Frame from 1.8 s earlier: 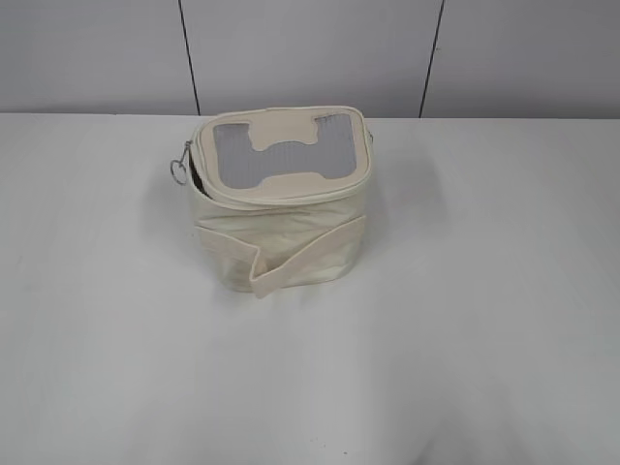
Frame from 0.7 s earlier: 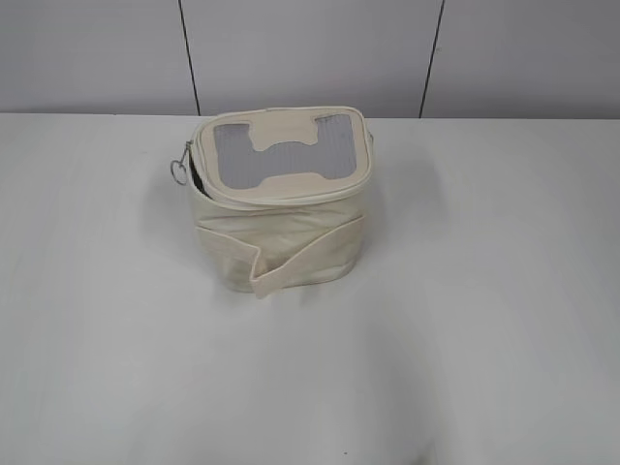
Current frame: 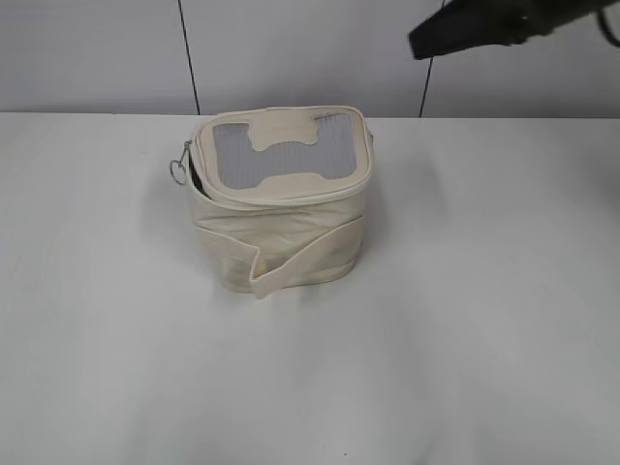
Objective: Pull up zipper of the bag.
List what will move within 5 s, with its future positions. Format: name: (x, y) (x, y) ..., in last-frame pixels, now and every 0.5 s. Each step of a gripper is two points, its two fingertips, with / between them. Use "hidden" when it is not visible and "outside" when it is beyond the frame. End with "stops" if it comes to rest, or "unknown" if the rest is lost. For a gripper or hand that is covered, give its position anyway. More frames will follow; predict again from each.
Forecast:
metal ring zipper pull: (180, 165) (180, 165) (180, 163) (180, 162) (180, 162) (180, 162) (180, 161) (174, 162) (173, 186) (250, 205) (310, 204)
robot's left gripper: outside outside outside outside/(18, 163) (140, 129)/(154, 157) (164, 151)/(173, 180) (180, 156)/(189, 184) (173, 180)/(173, 180) (149, 192)/(149, 192) (243, 237)/(243, 237) (314, 228)/(314, 228)
robot's right gripper: (408, 46)/(423, 45) (253, 90)/(265, 82) (251, 124)/(264, 115) (257, 125)/(259, 123) stops

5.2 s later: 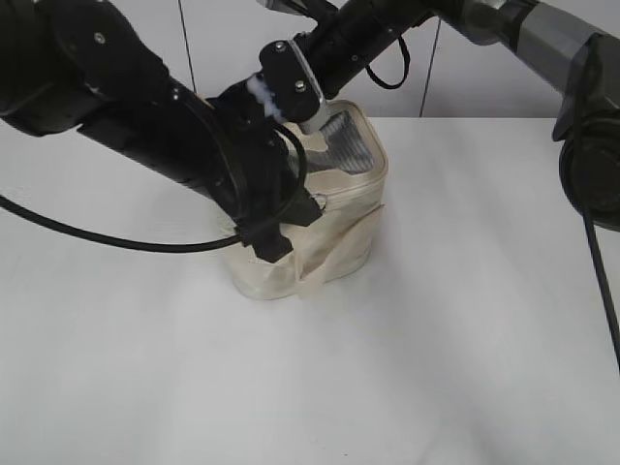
cream fabric bag with mesh lid: (293, 199) (293, 199) (291, 198) (290, 198) (290, 198) (290, 198) (292, 203) (300, 210) (304, 214) stops
metal ring zipper pull: (319, 201) (339, 194) (331, 209) (316, 230) (324, 228) (319, 232) (311, 240) (306, 255) (304, 263) stops
robot's left gripper: (318, 216)/(318, 216) (350, 204)/(350, 204) (346, 207)/(362, 225) (222, 97)/(243, 104) (276, 47)/(291, 47) (321, 110)/(334, 114) (333, 133)/(334, 134) (358, 143)/(360, 144) (356, 145)/(358, 146) stops
robot's right gripper: (256, 126)/(259, 126) (257, 125)/(259, 125) (259, 119)/(275, 119) (379, 45)/(394, 52) (398, 122)/(411, 131) (402, 136)/(415, 143) (404, 153)/(417, 159) (429, 166)/(445, 167) (393, 210)/(411, 206) (384, 206)/(403, 202) (387, 190)/(387, 190)

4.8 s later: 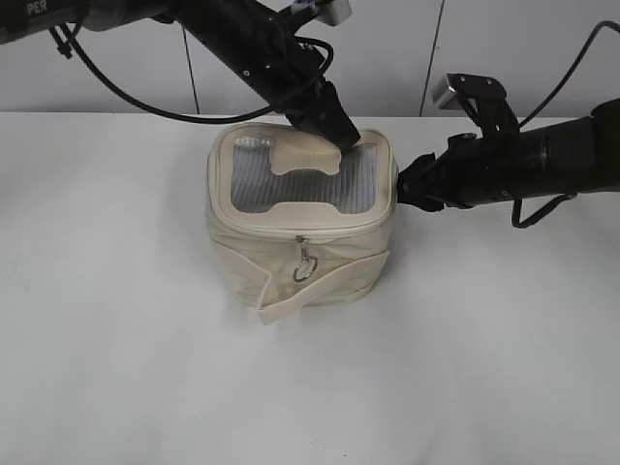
metal ring zipper pull: (396, 178) (396, 179) (395, 179) (395, 179) (395, 179) (396, 179) (401, 188) (412, 208) (396, 238) (330, 252) (309, 262)
robot's right gripper: (381, 192)/(395, 189) (393, 211)/(394, 211) (417, 231)/(418, 231) (418, 219)/(431, 216) (387, 204)/(415, 200) (377, 186)/(383, 185) (402, 209)/(403, 209) (416, 236)/(417, 236) (407, 244)/(408, 243) (329, 280)/(329, 280) (303, 305)/(320, 297)

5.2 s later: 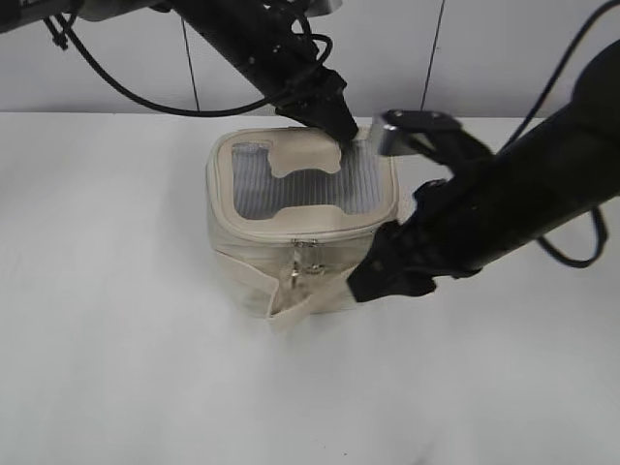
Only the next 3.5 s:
robot's left gripper: (342, 136)/(354, 139) (289, 50)/(302, 52) outside outside stops
robot's right gripper: (351, 291)/(380, 280) (556, 335)/(596, 318) outside stops

